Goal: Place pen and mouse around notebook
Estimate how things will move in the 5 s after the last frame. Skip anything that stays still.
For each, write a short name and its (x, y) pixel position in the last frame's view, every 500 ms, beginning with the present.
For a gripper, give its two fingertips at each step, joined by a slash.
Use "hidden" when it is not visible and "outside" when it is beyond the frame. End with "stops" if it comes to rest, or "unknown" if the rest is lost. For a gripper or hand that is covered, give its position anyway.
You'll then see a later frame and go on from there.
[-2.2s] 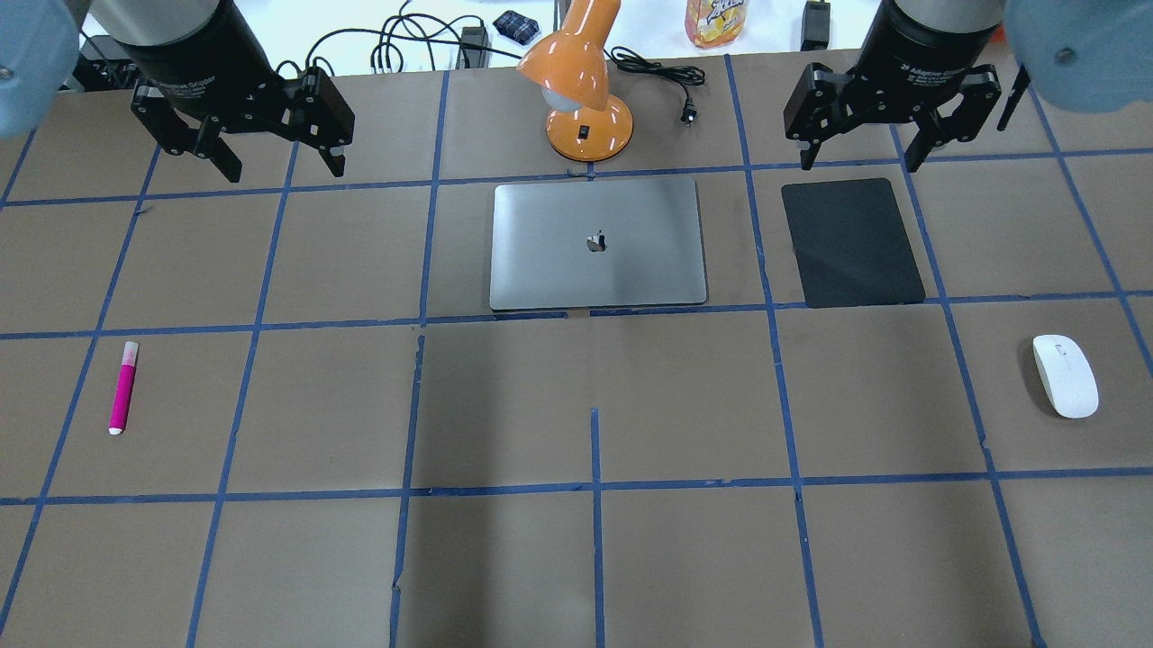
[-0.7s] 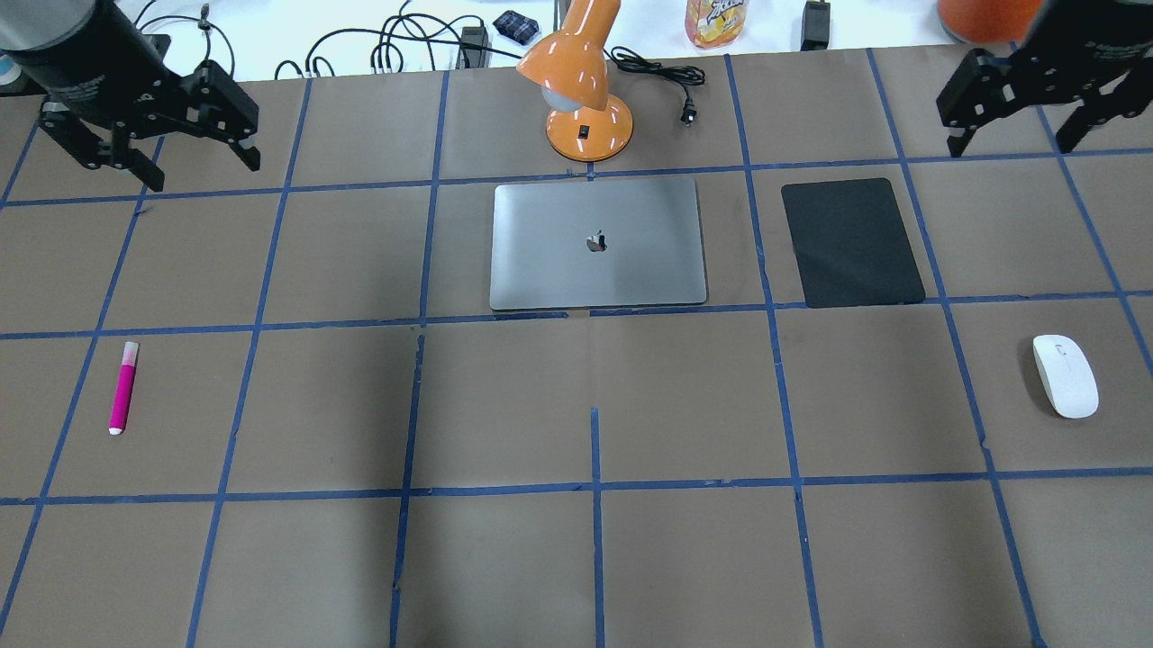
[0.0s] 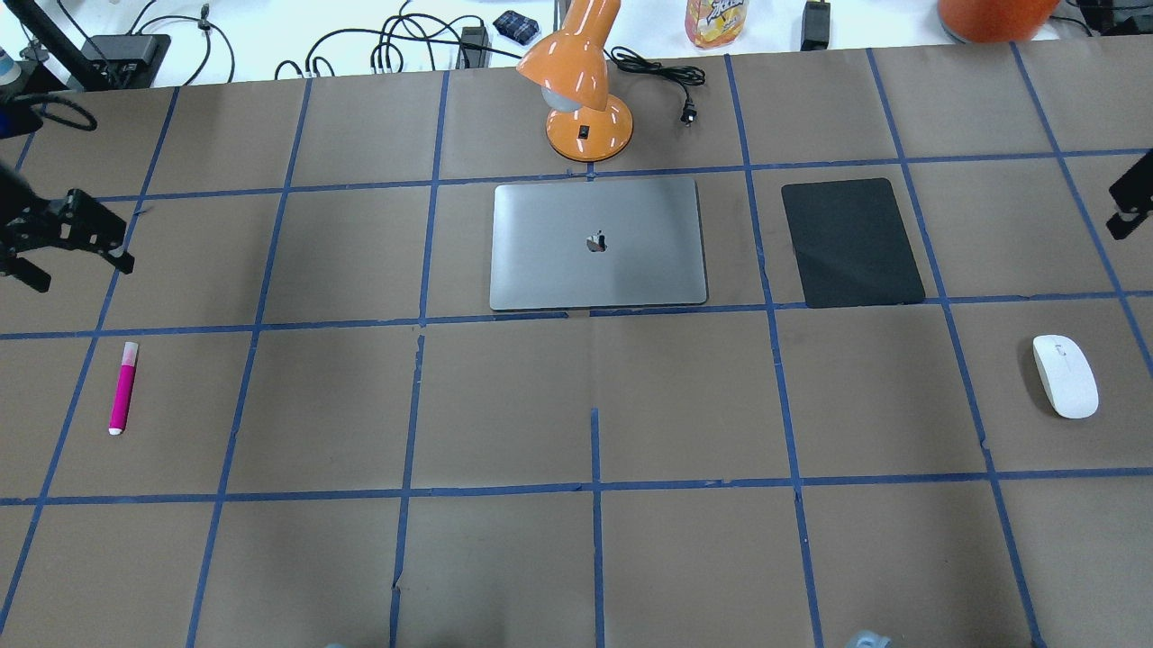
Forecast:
pink pen: (122, 387) (122, 387) (122, 387) (122, 387) (122, 387) (119, 386) (120, 382) (141, 372) (219, 361) (342, 363) (466, 374)
white computer mouse: (1065, 374) (1065, 374) (1065, 374) (1065, 374) (1065, 374) (1067, 366) (1045, 324) (962, 251) (882, 230) (860, 236) (852, 241)
robot's left gripper: (58, 285)/(135, 268) (38, 364)/(110, 350) (59, 382)/(126, 370) (81, 386)/(142, 372) (95, 388)/(142, 376) (119, 386)/(130, 384) (115, 382)/(126, 380) (134, 372)/(146, 368) (214, 359)/(226, 353) (331, 360)/(342, 352) (463, 372)/(470, 362)
robot's right gripper: (1115, 230)/outside (1097, 311)/outside (1061, 338)/(1131, 335) (1044, 358)/(1109, 359) (1029, 375)/(1091, 374) (1039, 373)/(1081, 372) (1028, 322)/(1072, 320) (929, 252)/(971, 249) (855, 231)/(896, 232) (833, 235)/(874, 237) (824, 228)/(885, 231)

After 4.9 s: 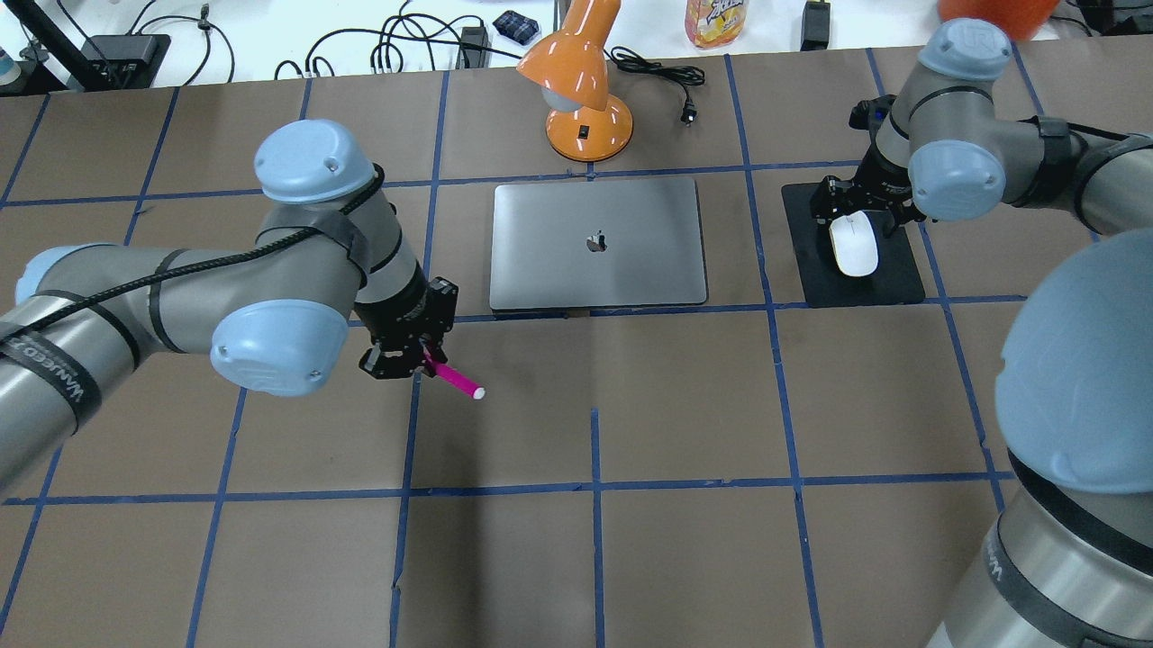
pink pen: (443, 373) (533, 378) (571, 377) (582, 380) stops
robot's left gripper: (431, 371)/(440, 361) (525, 383)/(530, 372) (563, 381)/(566, 371) (574, 391)/(578, 373) (556, 367)/(571, 316) (439, 307)/(480, 251) (291, 269)/(361, 220) (245, 254)/(333, 223) (244, 234)/(336, 218) (251, 226)/(341, 220) (250, 228)/(340, 230)
robot's right gripper: (825, 232)/(880, 234) (835, 216)/(902, 218) (829, 207)/(911, 214) (775, 193)/(870, 203) stops

